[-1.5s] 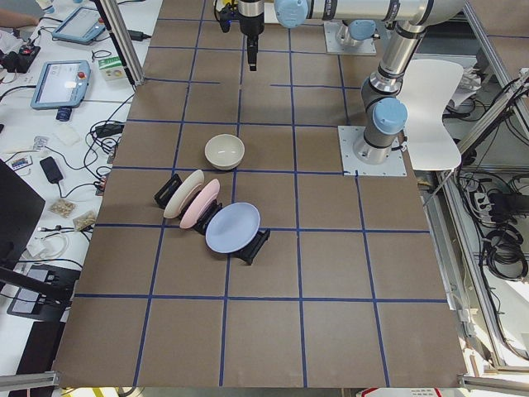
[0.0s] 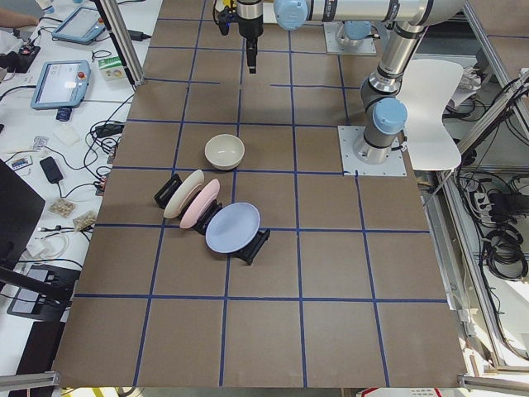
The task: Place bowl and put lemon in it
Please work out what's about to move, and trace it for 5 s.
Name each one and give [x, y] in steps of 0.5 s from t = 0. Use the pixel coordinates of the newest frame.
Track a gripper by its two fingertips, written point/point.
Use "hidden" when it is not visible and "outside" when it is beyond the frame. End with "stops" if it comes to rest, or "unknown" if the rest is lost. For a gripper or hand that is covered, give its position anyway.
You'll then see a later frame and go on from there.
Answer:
cream bowl: [224, 151] [224, 151] [224, 151] [224, 151] [224, 151] [224, 151] [225, 151] [224, 138] [223, 114] [228, 101] [233, 88]
left gripper: [252, 73]/[252, 63] [245, 115]/[245, 103] [241, 142]/[240, 128] [240, 155]/[239, 140] [238, 168]/[237, 152] [236, 174]/[235, 160] [233, 169]/[232, 162] [230, 153]/[229, 149] [228, 128]/[228, 124] [231, 114]/[231, 109] [233, 99]/[234, 94]

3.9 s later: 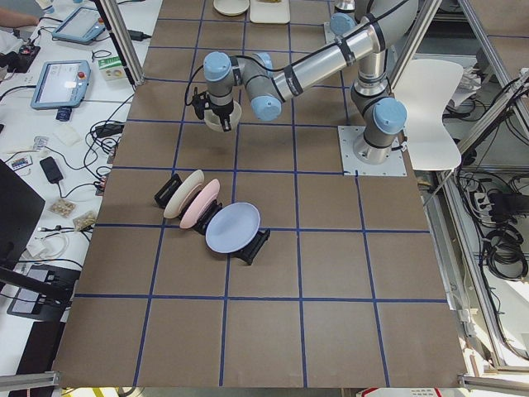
cream bowl: [222, 116] [227, 103] [232, 90] [236, 77] stops
yellow lemon: hidden hidden hidden hidden hidden hidden hidden [241, 56] [239, 64] [237, 71] [236, 77]
left gripper: [227, 131]/[227, 127] [230, 116]/[230, 112] [233, 102]/[233, 96] [235, 88]/[236, 82] [231, 90]/[234, 80] [231, 91]/[234, 80] [231, 92]/[233, 80] [231, 93]/[233, 81] [237, 87]/[239, 76] [243, 82]/[245, 71] [248, 78]/[249, 67]
right gripper: outside outside outside outside outside outside outside [240, 60]/[241, 54] [239, 65]/[241, 57] [238, 70]/[240, 61] [238, 74]/[240, 64]

